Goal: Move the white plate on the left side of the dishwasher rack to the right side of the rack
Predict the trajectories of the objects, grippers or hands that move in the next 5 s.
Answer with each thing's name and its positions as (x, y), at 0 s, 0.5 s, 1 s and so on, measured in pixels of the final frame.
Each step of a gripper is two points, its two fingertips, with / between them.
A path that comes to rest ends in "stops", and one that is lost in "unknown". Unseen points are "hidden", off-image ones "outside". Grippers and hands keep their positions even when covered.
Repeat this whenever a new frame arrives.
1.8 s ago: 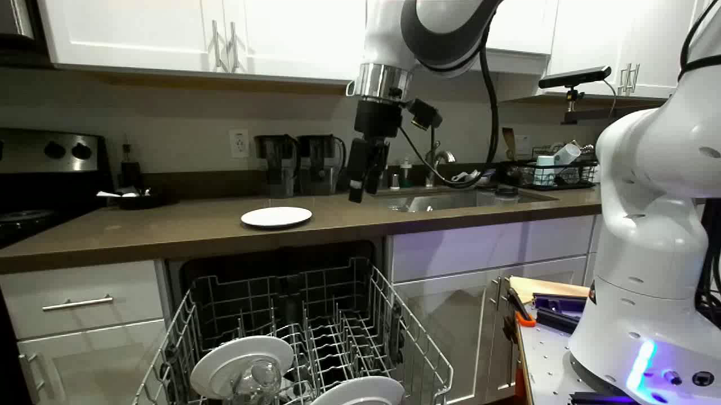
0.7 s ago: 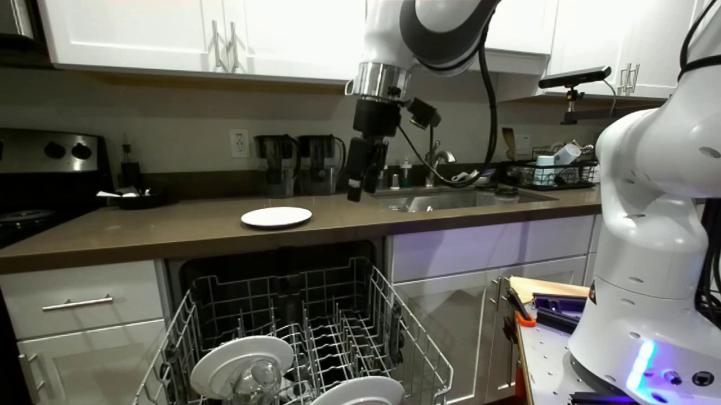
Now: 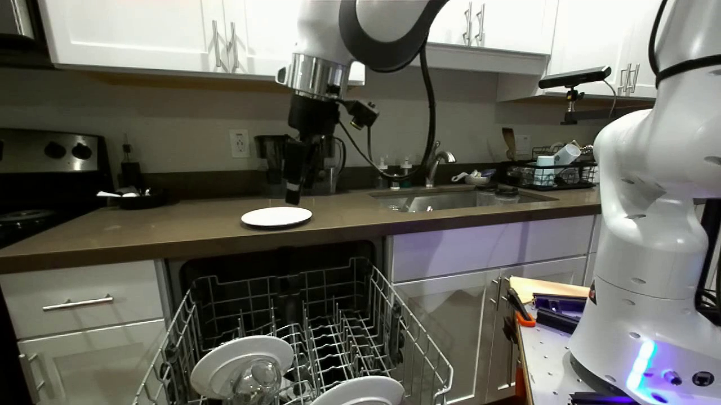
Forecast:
white plate: (242, 368) (242, 368) (242, 368) (242, 368) (242, 368) (242, 368) (242, 368) (242, 367) (245, 362) (254, 353) (265, 343)
gripper: (307, 188)/(293, 203) (266, 204)/(256, 226) (255, 241)/(246, 268) (254, 277)/(247, 307) (250, 287)/(244, 318) (245, 312)/(241, 346) (241, 333)/(238, 368) (234, 333)/(232, 359) (235, 344)/(234, 355) (245, 345)/(245, 349) (261, 324)/(260, 327)

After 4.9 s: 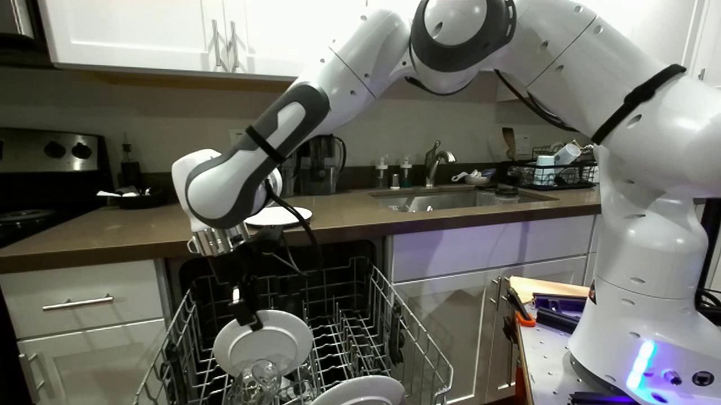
white plate: (263, 345) (282, 328) (301, 310) (320, 303) (341, 317) (347, 322) (342, 331) (341, 339) (344, 346) (346, 354) (347, 361)
gripper: (260, 327)/(259, 331) (266, 306)/(265, 308) (286, 283)/(285, 285) (319, 280)/(319, 282) (344, 295)/(345, 297) (356, 299)/(357, 301) (346, 307)/(348, 310) (351, 315)/(353, 319) (351, 325)/(353, 328) (353, 337)/(355, 341) (354, 344)/(356, 347)

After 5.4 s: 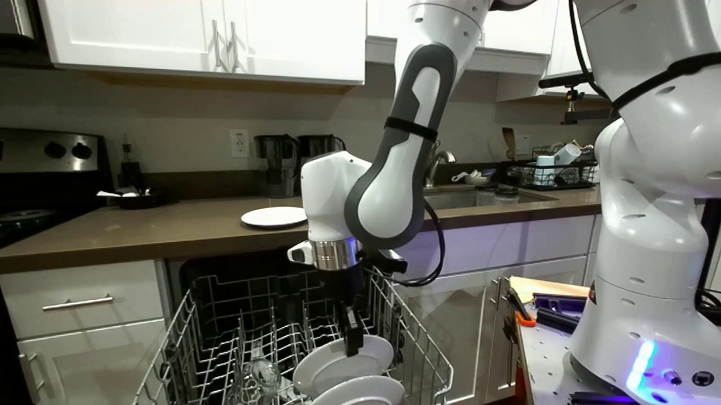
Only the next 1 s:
white plate: (344, 367) (349, 377) (340, 382)
gripper: (351, 352)/(353, 356) (356, 361)/(358, 366) (353, 352)/(360, 371)

